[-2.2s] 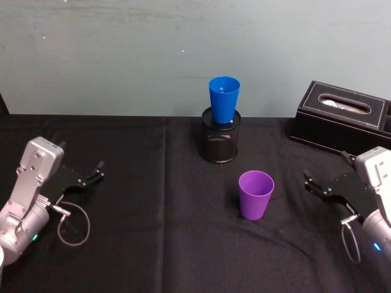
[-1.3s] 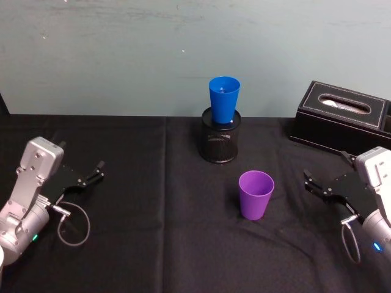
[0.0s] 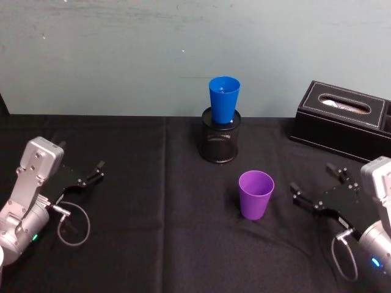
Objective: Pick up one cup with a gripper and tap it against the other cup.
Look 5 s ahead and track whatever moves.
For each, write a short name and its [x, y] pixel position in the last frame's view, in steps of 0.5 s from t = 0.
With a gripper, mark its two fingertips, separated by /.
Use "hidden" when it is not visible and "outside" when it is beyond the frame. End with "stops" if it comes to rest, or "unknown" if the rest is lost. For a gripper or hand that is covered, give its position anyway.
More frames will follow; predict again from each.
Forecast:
robot's right gripper: [293, 188]/[326, 169] [280, 204]/[312, 184] [269, 214]/[299, 192] [257, 211]/[288, 190] [247, 206]/[277, 186] [241, 201]/[270, 181] [239, 197]/[269, 178] [239, 195]/[268, 176] [240, 194]/[266, 177] stops

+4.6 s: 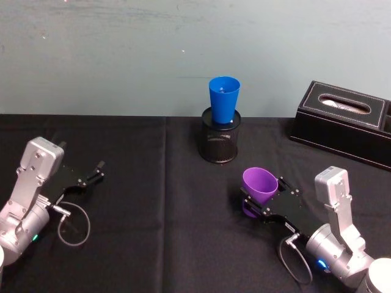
purple cup: [258, 191] [258, 191] [259, 190] [260, 185] [261, 178] [266, 170] [269, 165] [269, 165] [269, 165] [265, 155] [260, 142]
robot's right gripper: [242, 192]/[264, 178] [242, 192]/[264, 178] [242, 192]/[264, 178] [242, 187]/[264, 172] [243, 181]/[265, 165] [248, 172]/[271, 156] [251, 166]/[274, 151] [251, 166]/[274, 151] [251, 167]/[274, 151] [250, 156]/[273, 142] [243, 144]/[266, 130]

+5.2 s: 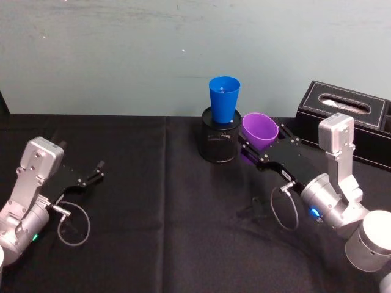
purple cup: [258, 137] [254, 127] [251, 116] [250, 111] [248, 108] [246, 104] [245, 101] [246, 101] [252, 107] [256, 115] [257, 116]
robot's right gripper: [240, 137]/[264, 124] [236, 123]/[260, 111] [233, 113]/[256, 102] [232, 111]/[255, 99] [230, 108]/[253, 96] [230, 103]/[252, 91] [228, 100]/[250, 88] [228, 99]/[250, 87] [234, 107]/[257, 94] [239, 118]/[262, 104] [239, 117]/[262, 104]

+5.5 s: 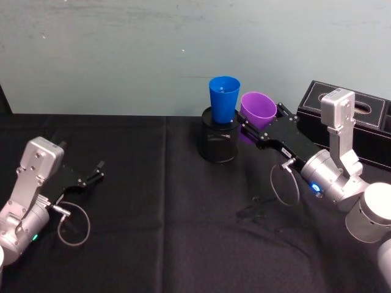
purple cup: [257, 117] [257, 117] [257, 117] [257, 117] [257, 117] [257, 117] [257, 117] [257, 117] [257, 118] [258, 129] [257, 148]
robot's right gripper: [239, 117]/[261, 104] [239, 117]/[261, 104] [239, 117]/[261, 104] [239, 117]/[261, 104] [239, 117]/[261, 104] [239, 117]/[261, 104] [239, 117]/[261, 104] [239, 117]/[261, 104] [239, 117]/[261, 104] [242, 127]/[264, 113] [238, 152]/[260, 136]

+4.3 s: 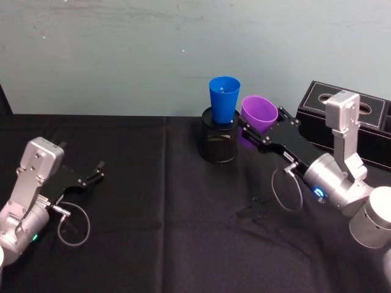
purple cup: [258, 121] [258, 140] [254, 160] [252, 176] [253, 186] [253, 186] [252, 189] [252, 191] stops
robot's right gripper: [240, 121]/[262, 108] [241, 140]/[263, 125] [235, 166]/[255, 149] [235, 179]/[255, 164] [237, 189]/[256, 174] [236, 188]/[256, 172] [236, 191]/[256, 176] [235, 193]/[255, 177] [235, 193]/[255, 177] [235, 193]/[255, 177] [233, 195]/[258, 175]

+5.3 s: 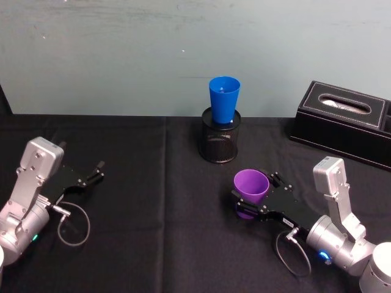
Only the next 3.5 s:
robot's right gripper: [233, 196]/[259, 175] [232, 196]/[258, 174] [234, 185]/[261, 162] [243, 172]/[272, 152] [265, 157]/[298, 143] [277, 158]/[311, 147] [280, 165]/[313, 155] [279, 165]/[312, 155]

